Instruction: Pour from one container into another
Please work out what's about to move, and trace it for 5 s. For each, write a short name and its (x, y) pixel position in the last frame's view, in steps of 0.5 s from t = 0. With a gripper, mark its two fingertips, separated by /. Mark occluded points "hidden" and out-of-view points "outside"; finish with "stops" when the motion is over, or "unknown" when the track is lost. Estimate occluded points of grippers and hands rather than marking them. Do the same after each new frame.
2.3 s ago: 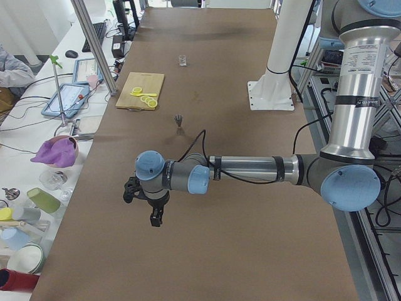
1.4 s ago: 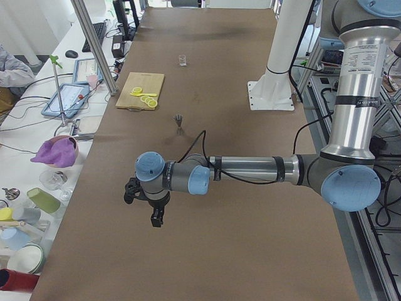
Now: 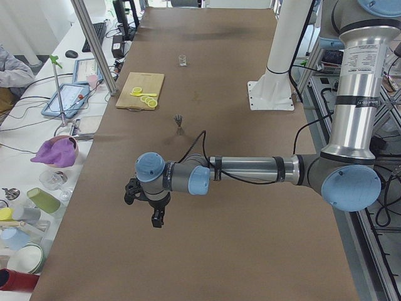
robot's left gripper: (161, 223)/(166, 201) (161, 224)/(166, 202) (162, 224)/(167, 202) (162, 225)/(167, 203) (162, 225)/(167, 203) (166, 227)/(171, 205) (176, 229)/(183, 208) (175, 205)/(187, 188) (178, 188)/(193, 176) (177, 173)/(193, 163) (176, 165)/(192, 157)
robot's right gripper: (201, 11)/(201, 6) (201, 11)/(201, 6) (200, 11)/(201, 6) (198, 10)/(198, 6) (194, 11)/(191, 7) (191, 15)/(186, 10) (189, 23)/(180, 18) (191, 27)/(181, 24) (189, 30)/(179, 27) (188, 33)/(177, 31) (191, 38)/(180, 36)

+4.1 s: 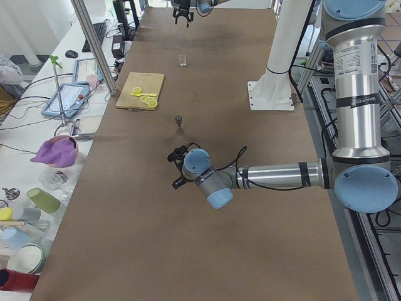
robot's left gripper: (179, 185)/(194, 174) (177, 169)/(193, 160) (176, 164)/(192, 156) (178, 152)/(194, 147) (182, 141)/(197, 137) (188, 131)/(204, 128) (192, 122)/(208, 121) (194, 122)/(209, 121) (202, 123)/(217, 120) (207, 122)/(220, 117) (206, 135)/(216, 127)
robot's right gripper: (188, 31)/(178, 28) (189, 34)/(178, 32) (191, 39)/(180, 37) (192, 44)/(180, 43) (193, 51)/(181, 50) (193, 57)/(181, 55) (190, 59)/(179, 56) (189, 60)/(178, 58) (189, 62)/(178, 60) stops

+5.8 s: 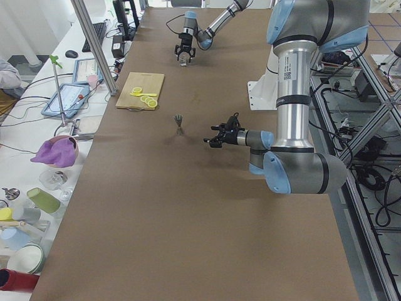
steel jigger: (179, 124) (179, 124) (179, 124) (179, 124) (179, 124) (179, 124) (179, 124) (178, 123) (175, 119) (173, 109) (170, 91)
small clear glass cup: (182, 61) (182, 61) (182, 61) (182, 61) (182, 61) (181, 58) (178, 53) (176, 47) (174, 41) (172, 36) (172, 32)
robot's left gripper: (204, 140)/(211, 129) (202, 143)/(206, 131) (197, 138)/(199, 126) (189, 133)/(191, 122) (182, 132)/(184, 120) (177, 132)/(179, 121) (176, 131)/(178, 122) (175, 128)/(176, 124) (174, 125)/(175, 122) (170, 114)/(171, 113) (166, 93)/(167, 91)
robot's right gripper: (190, 65)/(179, 64) (189, 66)/(179, 64) (187, 66)/(178, 65) (187, 67)/(179, 65) (187, 67)/(179, 66) (185, 67)/(179, 65) (181, 60)/(175, 59) (178, 52)/(172, 50) (177, 49)/(171, 47) (176, 45)/(169, 44) (175, 40)/(168, 39)

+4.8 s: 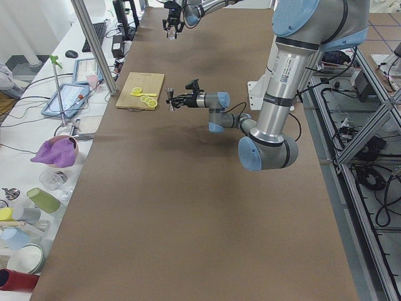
steel jigger: (170, 99) (169, 76) (169, 71) (170, 68) (174, 68) (177, 69) (179, 69) (180, 69) stops
small clear glass cup: (172, 34) (172, 29) (176, 34) (180, 40) (178, 43) (176, 45) (176, 46) (177, 45) (179, 44) (176, 39) (173, 34)
robot's left gripper: (167, 101)/(168, 100) (165, 79)/(167, 78) (166, 72)/(168, 71) (167, 71)/(169, 70) (173, 72)/(175, 70) (175, 72)/(177, 71) (176, 72)/(178, 70) (177, 72)/(179, 71) (177, 72)/(179, 71) (177, 72)/(179, 71) (178, 69)/(180, 67)
robot's right gripper: (175, 42)/(169, 41) (176, 37)/(169, 36) (182, 40)/(174, 40) (184, 48)/(177, 47) (181, 53)/(173, 53) (180, 54)/(172, 54) (182, 55)/(175, 55) (184, 55)/(176, 56) (183, 51)/(176, 52) (182, 47)/(174, 48) (178, 42)/(171, 42)

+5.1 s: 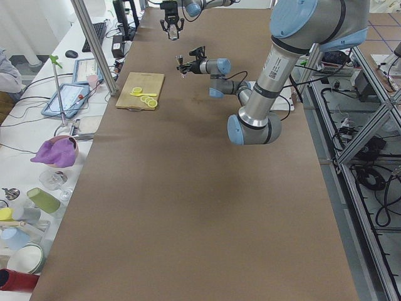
small clear glass cup: (173, 33) (177, 36) (180, 38) (184, 40) (183, 42) (182, 43) (182, 44) (182, 45) stops
robot's right gripper: (178, 42)/(171, 42) (179, 45)/(171, 45) (185, 48)/(177, 48) (189, 49)/(181, 50) (189, 49)/(181, 50) (187, 50)/(179, 51) stops

